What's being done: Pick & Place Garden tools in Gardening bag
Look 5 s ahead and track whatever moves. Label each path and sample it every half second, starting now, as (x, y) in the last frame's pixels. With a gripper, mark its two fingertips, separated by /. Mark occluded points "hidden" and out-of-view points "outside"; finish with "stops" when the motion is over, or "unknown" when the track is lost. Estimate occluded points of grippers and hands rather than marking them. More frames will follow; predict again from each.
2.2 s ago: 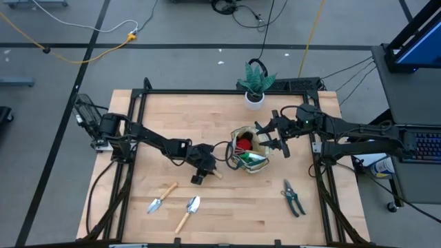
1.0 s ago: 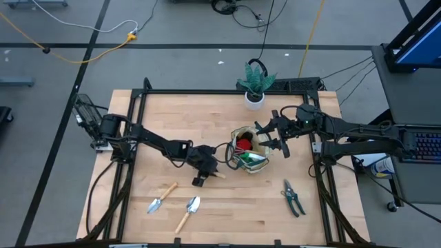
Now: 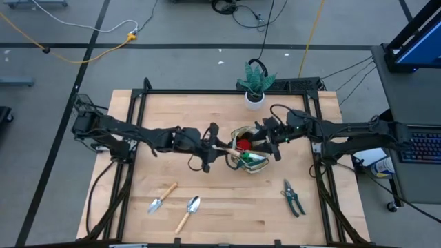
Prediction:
wooden-handled hand rake: (226, 150) (233, 139) (236, 135) (239, 135) (240, 135) (240, 134) (242, 135) (244, 135) (248, 136) (254, 137) (258, 137)
robot's left gripper: (232, 148)/(231, 151) (240, 135)/(239, 138) (243, 133)/(242, 136) (245, 132)/(245, 136) (246, 132)/(246, 136) (246, 132)/(246, 137) (246, 135)/(246, 139) (246, 131)/(245, 143) (238, 124)/(240, 136) (233, 118)/(236, 128) (238, 125)/(240, 132)
robot's right gripper: (250, 148)/(248, 141) (251, 143)/(252, 134) (250, 140)/(252, 131) (250, 140)/(252, 131) (250, 138)/(251, 132) (250, 136)/(250, 133) (251, 137)/(251, 135) (252, 138)/(253, 135) (267, 135)/(268, 132) (273, 137)/(274, 135) (272, 140)/(272, 137)

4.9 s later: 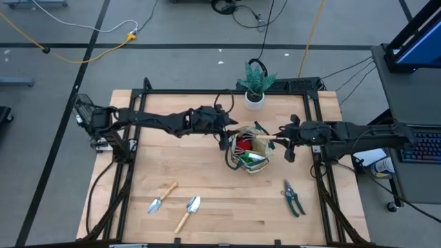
wooden-handled hand rake: (258, 137) (255, 138) (251, 138) stops
robot's left gripper: (238, 123)/(240, 131) (239, 123)/(241, 130) (239, 127)/(240, 129) (238, 124)/(238, 124) (238, 124)/(239, 124) (238, 123)/(239, 124) (238, 122)/(238, 123) (238, 122)/(238, 124) (239, 120)/(241, 127) (235, 119)/(237, 128) (223, 123)/(224, 132)
robot's right gripper: (273, 139)/(273, 136) (269, 139)/(270, 137) (264, 141)/(265, 138) (263, 140)/(263, 138) (261, 145)/(261, 141) (260, 150)/(259, 144) (260, 151)/(260, 143) (263, 148)/(264, 139) (263, 149)/(265, 138) (264, 152)/(266, 141) (268, 167)/(269, 157)

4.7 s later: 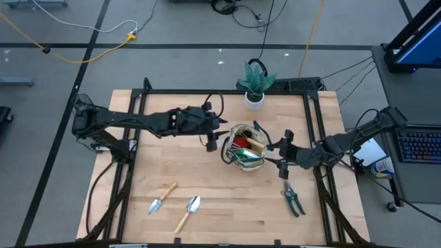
narrow wooden-handled trowel: (163, 198) (163, 198) (163, 198) (163, 198) (163, 198) (163, 198) (163, 198) (163, 196) (174, 187) (197, 167) (216, 152)
robot's left gripper: (228, 122)/(230, 130) (222, 120)/(224, 129) (218, 121)/(219, 129) (194, 156)/(195, 164) (180, 175)/(183, 182) (168, 183)/(172, 188) (169, 184)/(174, 190) (171, 184)/(173, 188) (184, 179)/(185, 181) (208, 164)/(209, 168) (229, 146)/(229, 150)
robot's right gripper: (265, 157)/(267, 147) (270, 175)/(272, 167) (272, 178)/(273, 171) (269, 170)/(271, 162) (267, 170)/(269, 162) (267, 171)/(268, 162) (266, 171)/(268, 163) (266, 171)/(268, 163) (266, 171)/(268, 162) (266, 171)/(267, 162) (263, 170)/(263, 161)

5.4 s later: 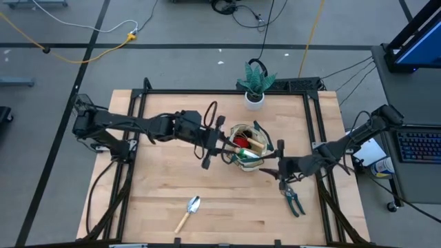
narrow wooden-handled trowel: (225, 149) (234, 148) (239, 148) (238, 146) (237, 144) stops
robot's left gripper: (237, 148)/(236, 152) (245, 147)/(243, 151) (251, 148)/(250, 152) (248, 141)/(247, 145) (243, 146)/(241, 149) (244, 140)/(240, 148) (245, 141)/(241, 150) (244, 143)/(240, 152) (243, 149)/(238, 158) (240, 162)/(234, 171) (228, 164)/(223, 173)
robot's right gripper: (259, 168)/(259, 159) (257, 158)/(257, 149) stops

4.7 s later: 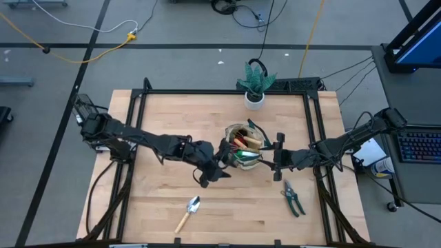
robot's left gripper: (237, 167)/(231, 175) (220, 162)/(215, 172) (210, 160)/(206, 170) (209, 163)/(207, 174) (201, 170)/(201, 180) (198, 185)/(200, 194) (191, 204)/(194, 211) (185, 211)/(188, 218) (185, 216)/(189, 222) (181, 211)/(185, 216) (181, 204)/(183, 209)
robot's right gripper: (258, 159)/(259, 150) (258, 163)/(259, 154) (260, 174)/(260, 165) (264, 184)/(264, 176) (263, 182)/(263, 174) (261, 178)/(261, 169) (255, 169)/(255, 160) (255, 168)/(254, 159) (254, 168)/(254, 159) (255, 172)/(253, 164) (255, 172)/(253, 164)

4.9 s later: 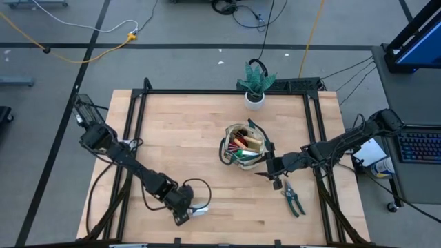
wide wooden-handled trowel: (188, 212) (191, 197) (198, 187) (209, 167) (219, 149) (224, 138) (229, 134) (230, 133) stops
robot's left gripper: (180, 205)/(183, 210) (188, 195)/(188, 198) (196, 185)/(197, 188) (206, 168)/(207, 171) (215, 148)/(215, 151) (221, 135)/(221, 138) (227, 131)/(227, 135) (228, 129)/(229, 132) (228, 127)/(228, 131) stops
robot's right gripper: (255, 172)/(253, 164) (255, 172)/(253, 164) (255, 172)/(253, 164) (252, 172)/(250, 163) (247, 160)/(247, 150) (244, 146)/(245, 137) (244, 138)/(246, 130) (244, 139)/(245, 131) (245, 134)/(246, 126) (245, 127)/(246, 122) (245, 125)/(246, 125)

